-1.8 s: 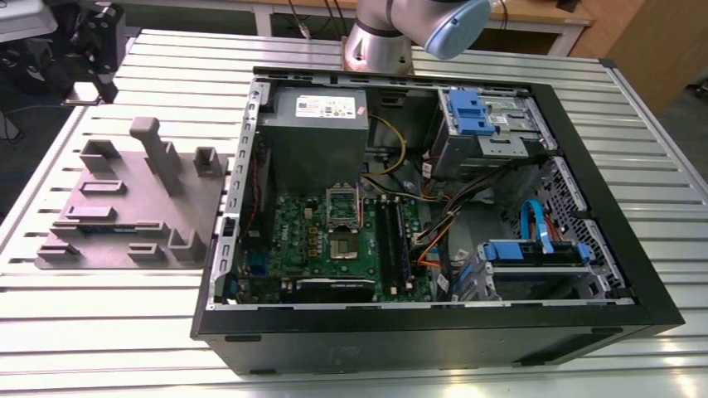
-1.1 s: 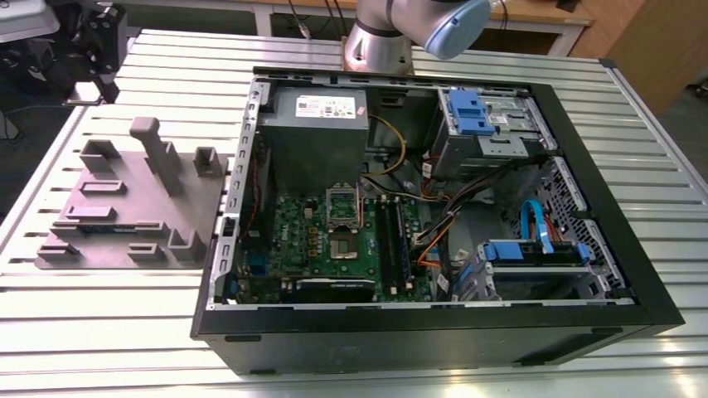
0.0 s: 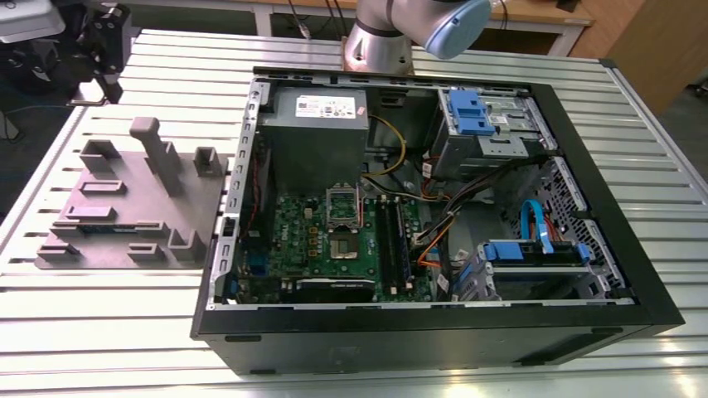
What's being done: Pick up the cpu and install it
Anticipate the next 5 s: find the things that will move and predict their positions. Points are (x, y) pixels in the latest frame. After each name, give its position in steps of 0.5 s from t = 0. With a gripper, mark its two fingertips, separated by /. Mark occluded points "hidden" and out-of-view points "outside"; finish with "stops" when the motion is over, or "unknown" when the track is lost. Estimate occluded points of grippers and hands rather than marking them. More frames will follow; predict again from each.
square silver CPU: (90, 94) (91, 94) (93, 94) (94, 94) (96, 94) (97, 94) (98, 94) (100, 94) (103, 94) stops
gripper: (115, 104)/(78, 103) (117, 104)/(80, 103) (119, 104)/(82, 103) (120, 104)/(83, 103) (122, 104)/(85, 103) (122, 104)/(86, 103) (123, 104)/(86, 103) (125, 105)/(88, 103) (128, 105)/(91, 103) stops

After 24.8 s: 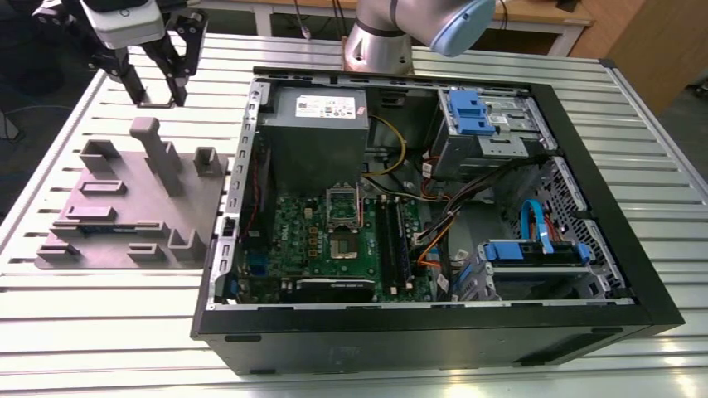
square silver CPU: (154, 96) (156, 96) (157, 96) (159, 96) (161, 96) (164, 96) (166, 96) (169, 96) (171, 96) (175, 96) (178, 97)
gripper: (181, 106)/(145, 105) (182, 106)/(146, 105) (183, 106)/(147, 105) (184, 106)/(149, 105) (187, 106)/(151, 105) (189, 106)/(153, 105) (191, 106)/(156, 105) (194, 106)/(158, 105) (197, 106)/(161, 105) (200, 107)/(164, 105) (203, 107)/(168, 105)

